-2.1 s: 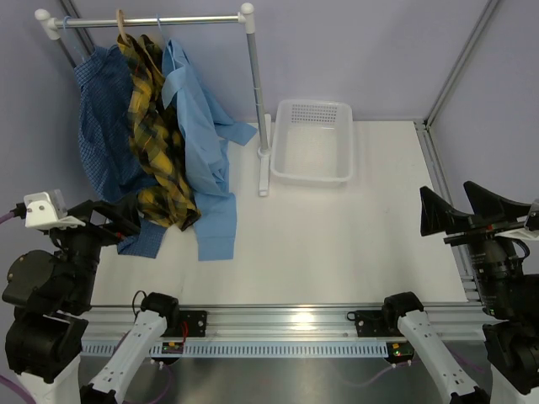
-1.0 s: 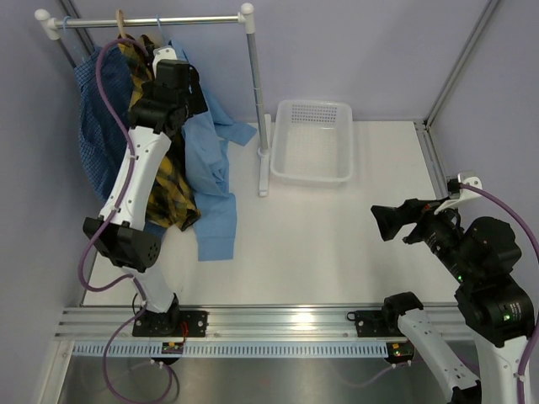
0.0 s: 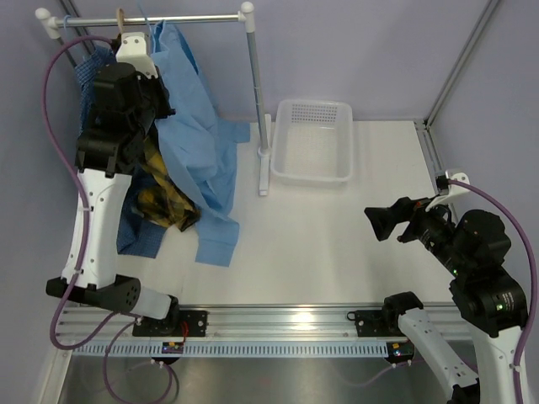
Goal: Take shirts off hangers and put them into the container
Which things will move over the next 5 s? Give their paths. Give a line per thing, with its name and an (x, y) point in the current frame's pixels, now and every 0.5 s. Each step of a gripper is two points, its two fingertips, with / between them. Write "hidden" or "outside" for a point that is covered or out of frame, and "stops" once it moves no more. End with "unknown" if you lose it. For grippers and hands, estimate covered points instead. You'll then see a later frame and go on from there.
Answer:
light blue shirt: (200, 146) (210, 182) (231, 203) (261, 213) (270, 218) (274, 222) (279, 222) (285, 224) (295, 224) (301, 225) (324, 222)
light blue wire hanger: (164, 54) (196, 123) (239, 162) (296, 167) (319, 170) (336, 172) (344, 176) (351, 181) (360, 180) (368, 179) (379, 171)
robot's left gripper: (167, 91)/(167, 91) (186, 164)/(186, 164) (204, 201)/(204, 201) (254, 194)/(254, 194) (296, 201)/(296, 201) (306, 200)/(306, 200) (310, 204)/(310, 204) (306, 195)/(313, 207) (277, 201)/(291, 219) (278, 212)/(278, 212) (256, 214)/(256, 214)
robot's right gripper: (367, 208)/(397, 201) (366, 208)/(396, 200) (365, 206)/(394, 198) (356, 186)/(383, 171) (343, 157)/(364, 143) (340, 152)/(353, 145) (339, 151)/(345, 148) (350, 152)/(352, 151) (370, 149)/(372, 149) (378, 147)/(380, 146) (394, 146)/(396, 145)

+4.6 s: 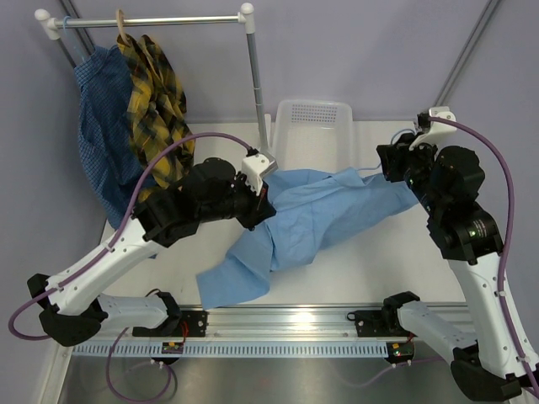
light blue shirt: (302, 225) (330, 222) (348, 226) (357, 238) (346, 252) stops
light blue wire hanger: (369, 178) (381, 169) (382, 171) (371, 182) (354, 201) (351, 200) (341, 194) (307, 176) (189, 117) (198, 73) (205, 74)
robot's left gripper: (275, 211)/(275, 211) (251, 220)/(251, 220) (242, 225)/(242, 225) (247, 225)/(268, 245) (268, 174)/(287, 201) (302, 198)/(315, 213) (311, 210)/(311, 210) (272, 200)/(272, 200) (179, 149)/(179, 149) (199, 97)/(199, 97) (190, 109)/(215, 110)
robot's right gripper: (381, 146)/(383, 146) (401, 141)/(404, 141) (412, 133)/(415, 133) (385, 142)/(387, 142) (362, 163)/(363, 163) (357, 160)/(359, 160) (355, 158)/(357, 157) (353, 175)/(382, 160) (366, 192)/(397, 177) (363, 201)/(393, 187) (361, 206)/(391, 199)

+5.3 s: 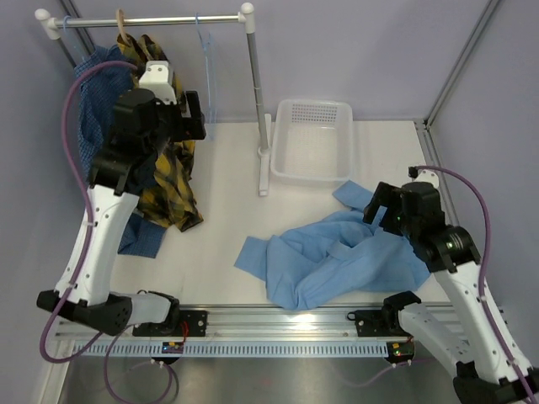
light blue shirt: (345, 252) (341, 256) (331, 244) (340, 212) (361, 133) (322, 159) (317, 168) stops
robot's left gripper: (166, 117)/(202, 117) (147, 141)/(185, 141) (145, 144)/(183, 144) (141, 145)/(180, 146) (144, 145)/(182, 146) (148, 157)/(185, 158) (156, 160)/(191, 162) (164, 162)/(198, 165) (167, 161)/(200, 164) stops
robot's right gripper: (365, 210)/(396, 220) (349, 246)/(372, 264) (350, 239)/(350, 239) (368, 152)/(368, 152) (370, 14)/(370, 14) (323, 90)/(323, 90) (316, 142)/(316, 142) (309, 146)/(327, 151) (341, 151)/(370, 158) (345, 210)/(371, 219) (362, 208)/(362, 208)

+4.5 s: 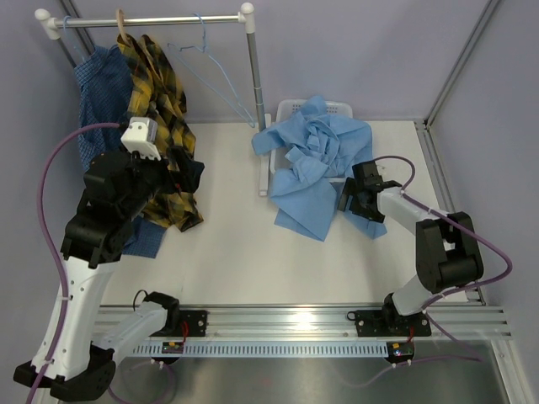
light blue shirt: (318, 167) (314, 167) (309, 167) (305, 167) (305, 172) (308, 171) (309, 170) (309, 170) (310, 162) (314, 148) (309, 148)
robot's left gripper: (170, 161)/(203, 164) (168, 161)/(202, 164) (168, 161)/(201, 164) (166, 161)/(200, 164) (160, 168)/(194, 171) (161, 168)/(195, 171) (161, 168)/(195, 171) (159, 170)/(193, 172) (159, 170)/(193, 172) (161, 169)/(194, 171) (161, 173)/(194, 175)
robot's right gripper: (345, 210)/(371, 219) (362, 208)/(362, 208) (366, 134)/(366, 134) (308, 100)/(308, 100) (310, 157)/(311, 158) (309, 127)/(329, 135) (325, 192)/(349, 200) (317, 217)/(336, 226) (321, 219)/(321, 219) (327, 136)/(327, 136) (316, 130)/(316, 130)

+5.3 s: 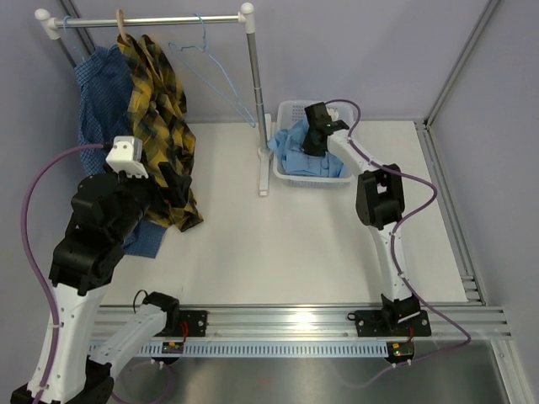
yellow plaid shirt: (161, 136) (161, 136) (161, 136) (162, 137) (162, 137) (161, 132) (162, 147) (186, 175) (223, 194) (255, 213) (273, 215)
wooden hanger: (137, 63) (137, 63) (137, 63) (137, 63) (136, 62) (131, 53) (133, 79) (181, 132) (240, 156) (289, 165) (316, 163)
robot's left gripper: (156, 176)/(190, 177) (150, 169)/(186, 168) (125, 113)/(166, 106) (120, 102)/(154, 94) (147, 97)/(149, 97) (143, 91)/(145, 91) (128, 114)/(129, 114) (169, 183)/(170, 183) (191, 201)/(192, 202) (245, 196)/(245, 197) (284, 189)/(285, 190)
robot's right gripper: (309, 154)/(309, 154) (303, 139)/(322, 146) (340, 101)/(372, 104) (358, 179)/(388, 177) (356, 189)/(386, 188) (354, 191)/(384, 189) (353, 192)/(382, 190) (343, 186)/(371, 182) (345, 177)/(374, 169) (347, 175)/(376, 163) (348, 176)/(374, 168)

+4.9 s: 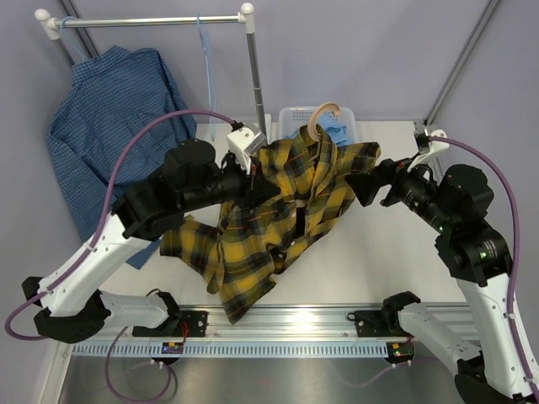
yellow plaid shirt: (273, 214) (273, 220) (273, 222) (270, 224) (269, 222) (269, 222) (270, 221) (271, 221) (271, 221) (276, 220) (285, 217)
wooden hanger: (314, 162) (331, 170) (324, 173) (317, 181) (312, 170) (315, 167) (319, 165) (322, 165) (324, 165) (333, 162) (347, 160)
robot's left gripper: (279, 188)/(280, 189) (304, 196)/(306, 197) (295, 197)/(296, 198) (274, 202)/(275, 203) (271, 194)/(272, 195) (284, 191)/(284, 191) (287, 191)/(288, 192) (289, 194)/(290, 194) (290, 195)/(291, 195) (290, 190)/(297, 196) (267, 153)/(299, 167)
robot's right gripper: (348, 175)/(374, 167) (340, 170)/(364, 167) (354, 173)/(356, 173) (352, 173)/(352, 173) (355, 161)/(369, 158) (352, 150)/(372, 143) (324, 153)/(336, 149) (316, 155)/(329, 151) (317, 155)/(330, 152) (325, 154)/(329, 153) (357, 144)/(362, 143)

